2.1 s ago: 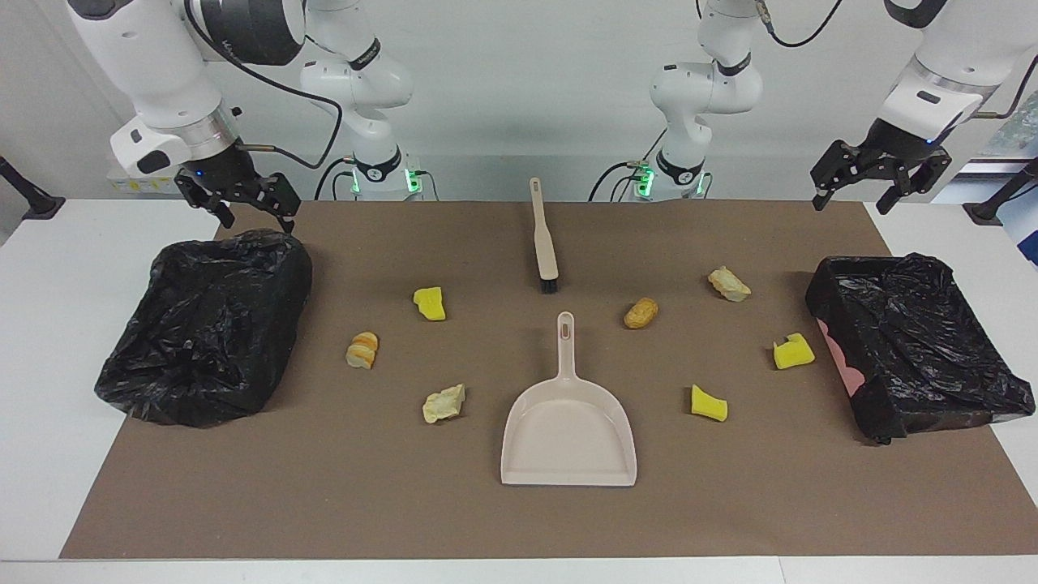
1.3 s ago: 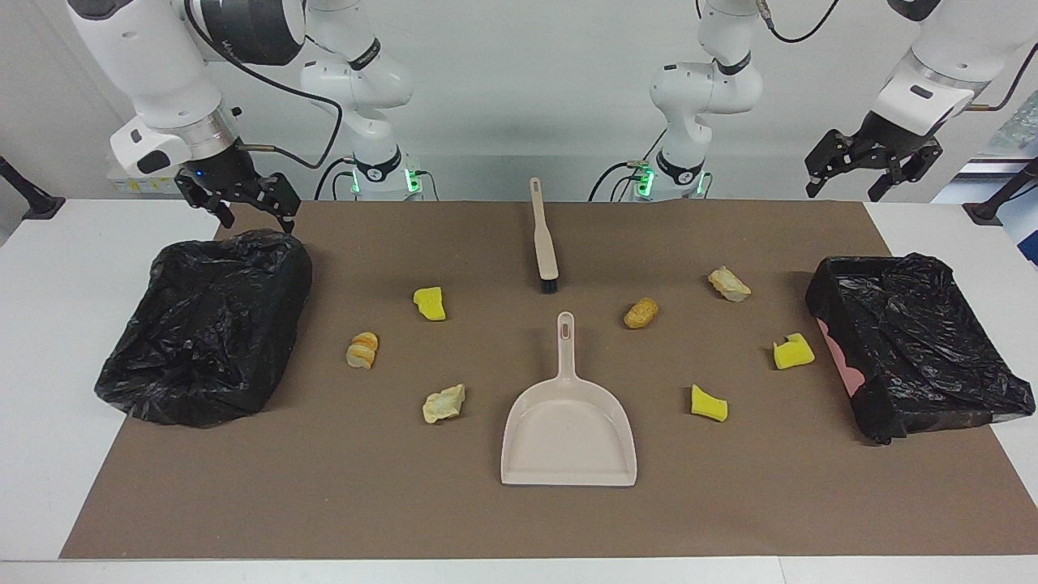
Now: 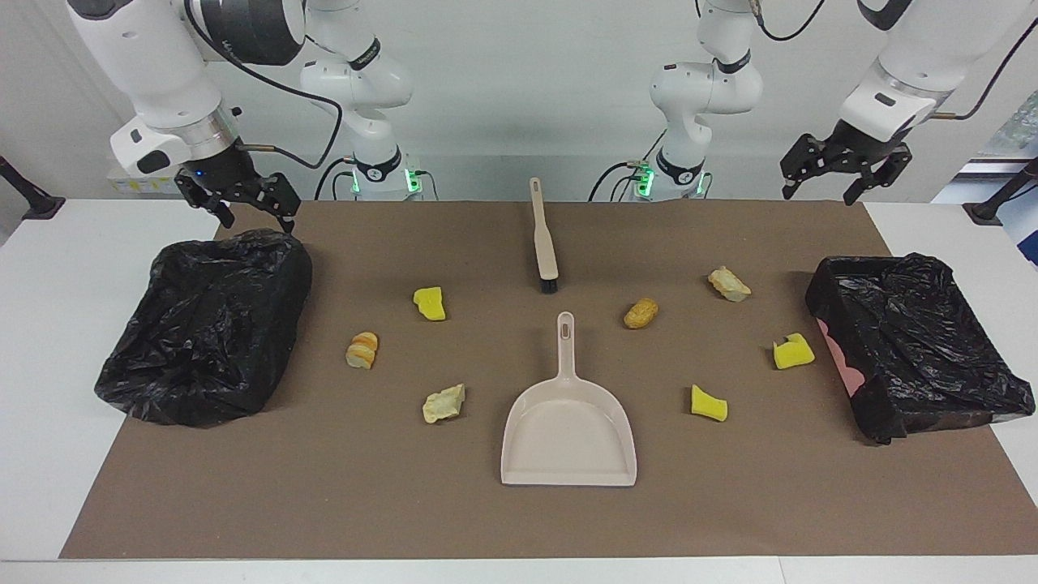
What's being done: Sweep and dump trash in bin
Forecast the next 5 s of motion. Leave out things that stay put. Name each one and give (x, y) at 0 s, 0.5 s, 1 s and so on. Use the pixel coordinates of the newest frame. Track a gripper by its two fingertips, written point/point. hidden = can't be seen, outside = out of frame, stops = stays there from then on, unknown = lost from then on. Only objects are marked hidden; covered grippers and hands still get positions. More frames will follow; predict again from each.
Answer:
beige dustpan: (568, 420) (568, 420) (568, 420) (568, 420) (568, 420) (568, 420) (568, 420) (568, 420) (569, 420) (557, 419) (548, 405)
beige hand brush: (543, 240) (543, 240) (543, 240) (543, 240) (543, 240) (540, 240) (543, 240) (614, 258) (694, 287) (776, 318) (807, 332)
robot's left gripper: (792, 195)/(849, 199) (682, 192)/(733, 198) (600, 187)/(646, 192) (544, 191)/(585, 194) (518, 208)/(556, 209) (528, 206)/(547, 207) (537, 207)/(547, 207) (594, 220)/(605, 217) (668, 249)/(680, 245) (751, 279)/(763, 276) (785, 293)/(797, 289)
robot's right gripper: (232, 224)/(288, 229) (232, 224)/(288, 229) (233, 224)/(288, 229) (258, 236)/(315, 234) (344, 291)/(398, 288) (443, 321)/(493, 322) (514, 343)/(563, 347) (546, 350)/(588, 353) (548, 355)/(575, 358) (552, 355)/(569, 357) (543, 339)/(560, 338)

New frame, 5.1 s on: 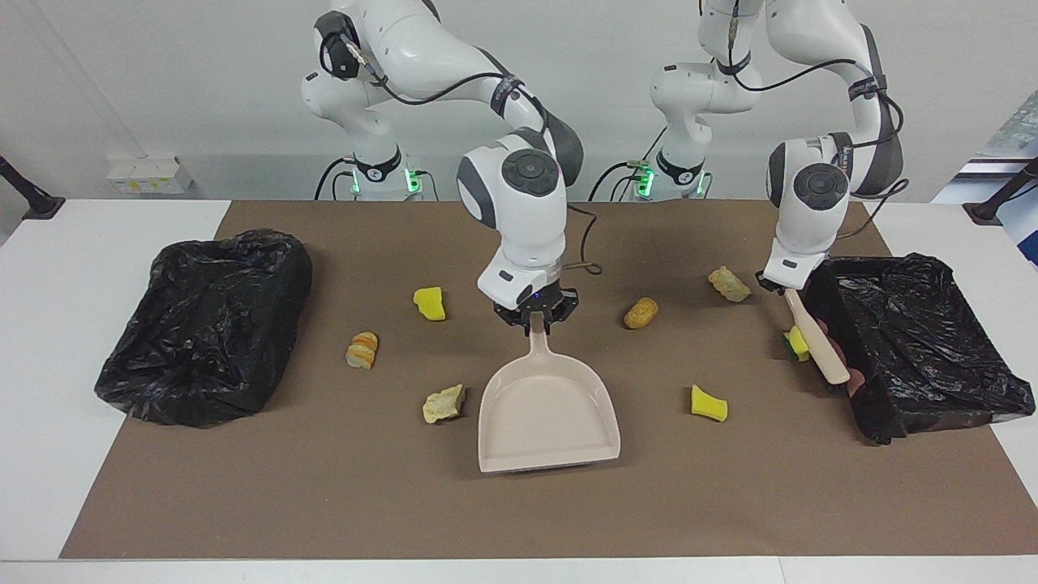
beige dustpan: (547, 401) (532, 393) (529, 362) (529, 334) (539, 329) (544, 327) (551, 326) (558, 324) stops
beige hand brush: (813, 334) (759, 334) (700, 323) (712, 293) (726, 269) (732, 257) (722, 274) (699, 291) (650, 297) (605, 288) (615, 292)
yellow sponge piece: (800, 344) (750, 345) (675, 336) (671, 336) (671, 336) (671, 336) (671, 336) (661, 340) (629, 348) (595, 354) (599, 354)
brown oval bread piece: (641, 311) (641, 311) (641, 311) (641, 311) (641, 311) (641, 311) (641, 311) (637, 311) (609, 308) (562, 300) (558, 300)
pale beige chunk: (728, 284) (728, 284) (728, 284) (728, 284) hidden (726, 288) (716, 303) (691, 318) (634, 321) (582, 315) (579, 318)
robot's left gripper: (781, 292)/(794, 288) (736, 294)/(748, 292) (682, 281)/(695, 280) (685, 247)/(697, 244) (696, 234)/(706, 228) (701, 215)/(710, 209) (694, 237)/(703, 231) (671, 260)/(681, 255) (636, 264)/(647, 262) (589, 250)/(600, 251) (604, 248)/(616, 249)
robot's right gripper: (530, 334)/(547, 333) (489, 327)/(505, 320) (468, 325)/(478, 312) (463, 324)/(466, 309) (483, 326)/(483, 312) (485, 327)/(485, 313) (494, 326)/(493, 313) (506, 324)/(506, 311) stops

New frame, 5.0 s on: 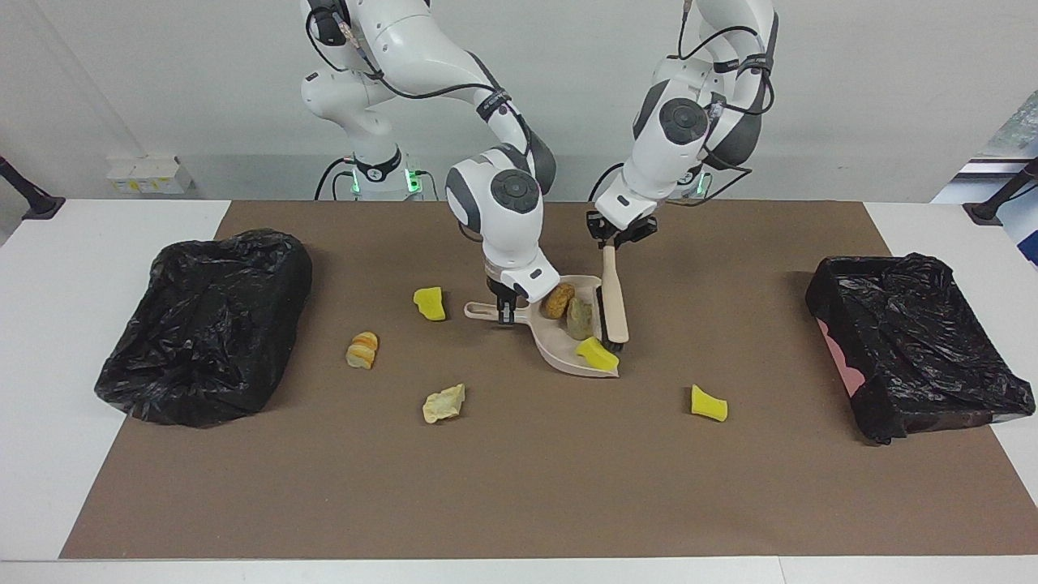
beige dustpan: (561, 324) (561, 324) (560, 325) (556, 327) (557, 326) (559, 326) (557, 325) (552, 325) (544, 328) (529, 335) (513, 342)
beige hand brush: (611, 290) (670, 313) (730, 351) (763, 402) (712, 381) (652, 334) (620, 320) (602, 327) (594, 334) (607, 333) (610, 313)
yellow sponge piece: (597, 354) (637, 367) (637, 367) (637, 367) (633, 357) (614, 310) (593, 293) (579, 293) (566, 293) (553, 294) (538, 300)
yellow sponge piece: (709, 404) (709, 404) (709, 404) (706, 402) (684, 382) (637, 322) (607, 303) (596, 303) (585, 305) (569, 312) (555, 317)
brown oval bread piece: (558, 300) (558, 300) (558, 301) (558, 301) (560, 300) (562, 300) (553, 300) (544, 302) (533, 305) (519, 312) (504, 317)
pale beige chunk: (579, 318) (579, 318) (578, 319) (576, 321) (578, 320) (580, 320) (572, 320) (567, 318) (559, 319) (543, 329) (529, 337)
robot's left gripper: (601, 247)/(613, 248) (663, 266)/(675, 267) (727, 301)/(740, 303) (766, 355)/(779, 359) (720, 338)/(732, 344) (664, 295)/(674, 302) (625, 277)/(636, 281) (584, 275)/(596, 277) (570, 289)/(581, 288) (585, 293)/(597, 292) (588, 272)/(600, 270)
robot's right gripper: (504, 325)/(504, 312) (504, 325)/(504, 312) (503, 325)/(503, 311) (498, 318)/(501, 305) (501, 315)/(504, 302) (504, 316)/(507, 304) (501, 320)/(502, 308) (494, 328)/(493, 315) (486, 333)/(485, 320) (466, 344)/(466, 330) (449, 354)/(449, 340)

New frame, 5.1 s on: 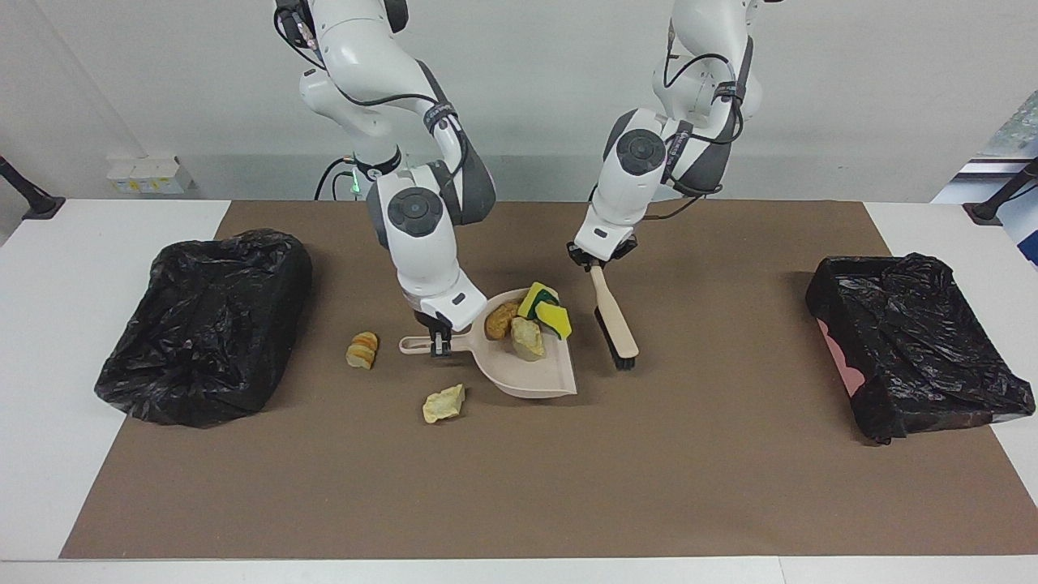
beige dustpan: (511, 342) (435, 351) (349, 335) (241, 315) (139, 294) (124, 278) (122, 248) (125, 239) (181, 260) (268, 294) (339, 327)
beige hand brush: (610, 311) (578, 254) (559, 237) stops
yellow sponge piece: (537, 300) (476, 303) (398, 289) (295, 272) (197, 256) (189, 253) (226, 266) (243, 273) (245, 274) hidden (245, 274)
yellow sponge piece: (553, 318) (489, 324) (408, 308) (305, 292) (207, 277) (198, 277) (209, 288) (213, 290) (212, 290) hidden (212, 290)
brown oval bread piece: (503, 318) (435, 320) (356, 305) (253, 285) (155, 265) (143, 249) (193, 240) (233, 251) (235, 251) hidden (235, 251)
pale beige chunk: (527, 337) (458, 343) (373, 329) (266, 309) (165, 290) (158, 280) (202, 276) (247, 292) (247, 292) hidden (247, 292)
robot's left gripper: (586, 267)/(597, 265) (562, 218)/(572, 216) (547, 203)/(557, 202) (546, 203)/(556, 203) (536, 204)/(567, 201) (556, 233)/(597, 233) (652, 256)/(702, 261) (752, 225)/(811, 230) (792, 197)/(855, 203) stops
robot's right gripper: (444, 355)/(444, 341) (369, 355)/(372, 339) (282, 340)/(287, 323) (161, 310)/(169, 294) (49, 281)/(59, 266) (32, 253)/(42, 238) (33, 210)/(44, 195) (15, 190)/(27, 176) (95, 232)/(106, 218) (194, 267)/(205, 254) (274, 287)/(288, 276)

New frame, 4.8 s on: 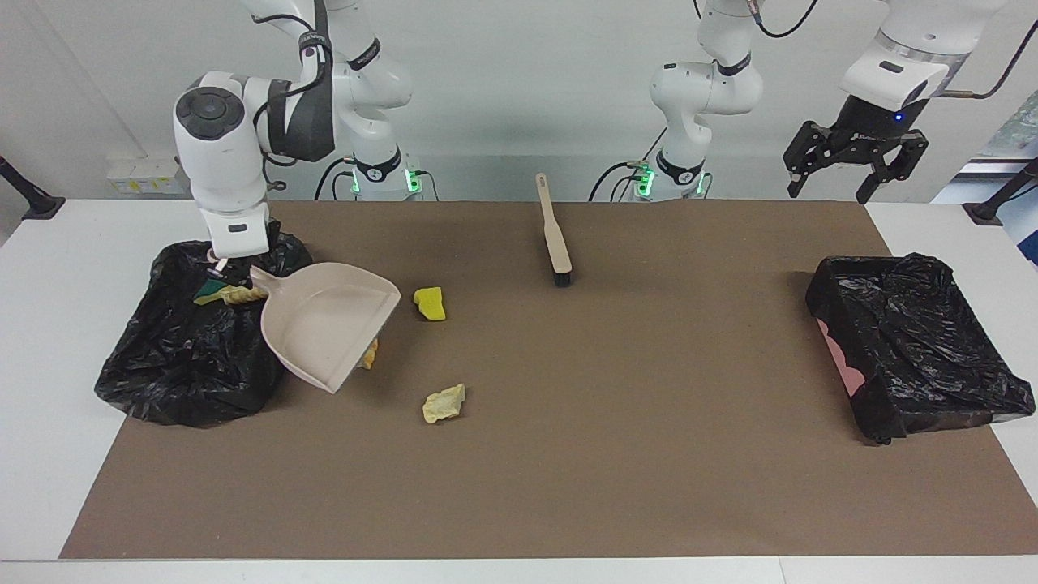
beige dustpan: (318, 318) (372, 335) (429, 342) (508, 347) (530, 369) (534, 384) stops
robot's left gripper: (797, 193)/(860, 198) (797, 193)/(860, 198) (797, 193)/(860, 198) (797, 193)/(860, 198) (797, 193)/(860, 198) (797, 193)/(860, 198) (797, 193)/(860, 198) (796, 192)/(859, 197) (740, 218)/(803, 227) (643, 269)/(700, 281) (536, 308)/(585, 316)
robot's right gripper: (248, 285)/(260, 273) (314, 287)/(329, 278) (403, 280)/(419, 275) (491, 286)/(507, 284) (522, 307)/(538, 307) (526, 326)/(541, 326) (518, 332)/(555, 332) (509, 298)/(554, 298) (528, 240)/(570, 235) (528, 203)/(565, 196) (531, 210)/(557, 205)

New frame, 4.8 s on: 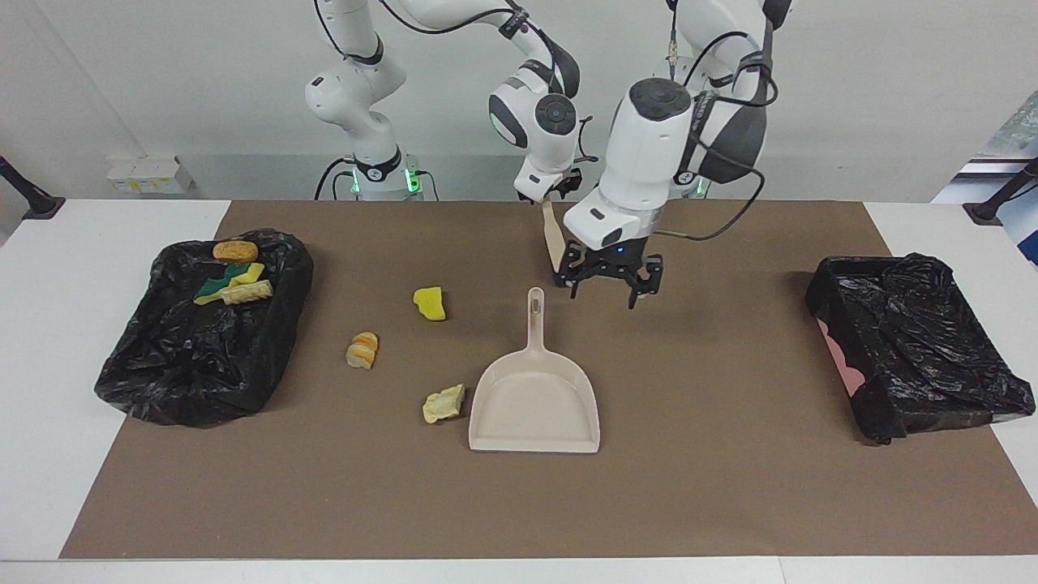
beige dustpan: (534, 391) (534, 391) (534, 391) (546, 396) (570, 388) (569, 370) (559, 356) (561, 345) (564, 328) stops
beige hand brush: (553, 235) (553, 235) (551, 236) (519, 242) (454, 258) (392, 269) (388, 275) (427, 276) (488, 283) (492, 285) (444, 293)
yellow sponge piece: (430, 302) (430, 302) (430, 302) (430, 302) (430, 302) (430, 302) (430, 302) (444, 307) (514, 311) (536, 311) (541, 313)
robot's left gripper: (574, 296)/(627, 305) (514, 319)/(560, 325) (519, 325)/(555, 329) (535, 330)/(550, 331) (595, 315)/(611, 320) (615, 313)/(627, 323) (612, 309)/(621, 320) (617, 305)/(624, 317) (618, 290)/(624, 302) stops
robot's right gripper: (532, 202)/(561, 197) (535, 212)/(552, 209) (535, 208)/(551, 206) (523, 206)/(534, 206) (454, 216)/(466, 217) (391, 230)/(403, 233) (391, 234)/(403, 236) (429, 236)/(441, 237) (487, 245)/(498, 245) (498, 240)/(510, 239) (431, 246)/(444, 246)

